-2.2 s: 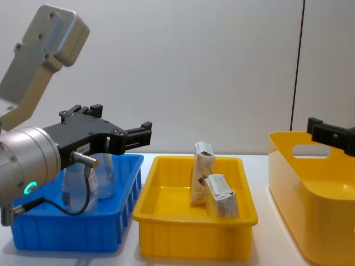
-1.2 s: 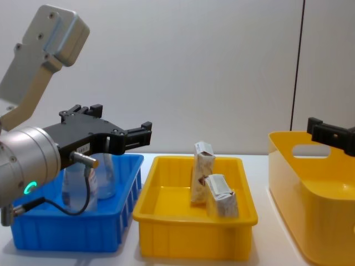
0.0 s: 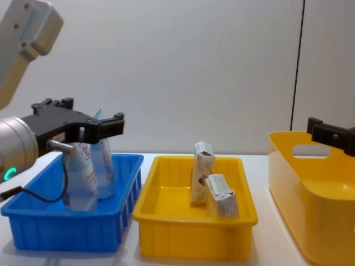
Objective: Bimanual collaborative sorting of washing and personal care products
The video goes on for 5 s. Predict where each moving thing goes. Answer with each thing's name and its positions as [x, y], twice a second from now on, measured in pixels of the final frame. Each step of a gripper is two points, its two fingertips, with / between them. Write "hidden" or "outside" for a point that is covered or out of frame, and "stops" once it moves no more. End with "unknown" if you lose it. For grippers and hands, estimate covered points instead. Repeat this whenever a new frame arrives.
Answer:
blue and white cleanser tube: [80, 172] [80, 172] [82, 172] [84, 172] [80, 172] [80, 167] [82, 155] [91, 124] [118, 94] [163, 65] [197, 50]
left gripper: [69, 104]/[120, 122] [57, 118]/[106, 132] [54, 134]/[102, 142] [59, 151]/[104, 154] [65, 161]/[99, 163] [69, 155]/[95, 157] [73, 141]/[94, 142] [80, 106]/[101, 107] [108, 75]/[128, 76] [153, 47]/[173, 45] [185, 30]/[206, 26]
right gripper: [312, 126]/[354, 119] [312, 126]/[354, 119] [312, 126]/[354, 119] [312, 126]/[354, 119] [312, 126]/[354, 119] [312, 126]/[354, 119] [312, 126]/[354, 119] [312, 126]/[354, 119] [311, 126]/[354, 119] [304, 124]/[350, 116] [278, 115]/[324, 104]

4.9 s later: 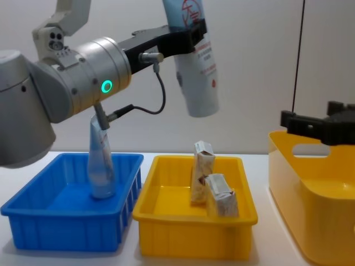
blue and white cleanser tube: [194, 51] [211, 47] [220, 46] [226, 45] [244, 45] [279, 47] [329, 70] hidden hidden hidden hidden
left gripper: [182, 32]/[202, 28] [200, 25]/[220, 20] [209, 22]/[232, 17] [217, 19]/[243, 15] [218, 17]/[252, 13] [209, 14]/[258, 14] [207, 13]/[259, 14] [196, 26]/[247, 29] [182, 41]/[233, 47] [169, 57]/[218, 66] [143, 76]/[193, 90]
right gripper: [285, 119]/[332, 109] [250, 97]/[291, 84] [235, 85]/[269, 73] [225, 75]/[251, 65] [231, 69]/[252, 61] [262, 69]/[282, 62] [314, 83]/[334, 77] [332, 96]/[348, 91] [341, 109]/[351, 103] [350, 122]/[354, 115] [339, 125]/[354, 118]

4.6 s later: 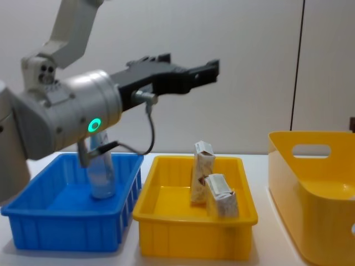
white soap carton: [222, 202] [222, 202] [222, 202] [222, 202] [222, 202] [222, 202] [222, 202] [222, 202] [222, 202] [225, 197] [235, 178]
left gripper: [166, 60]/[215, 69] [137, 81]/[187, 95] [109, 101]/[159, 121] [98, 110]/[148, 132] stops
right gripper: [352, 125]/[354, 117] [335, 125]/[354, 118] [318, 126]/[354, 119] [299, 128]/[345, 121] [280, 131]/[329, 125] [241, 140]/[290, 136] [220, 158]/[266, 154] [202, 175]/[246, 172] [196, 190]/[236, 185] [206, 190]/[234, 185] [219, 168]/[243, 165]

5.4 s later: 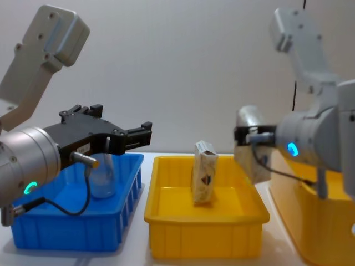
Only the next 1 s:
white soap carton: [252, 145] [327, 112] hidden
right gripper: [237, 136]/[261, 133] [310, 104]/[335, 101] outside

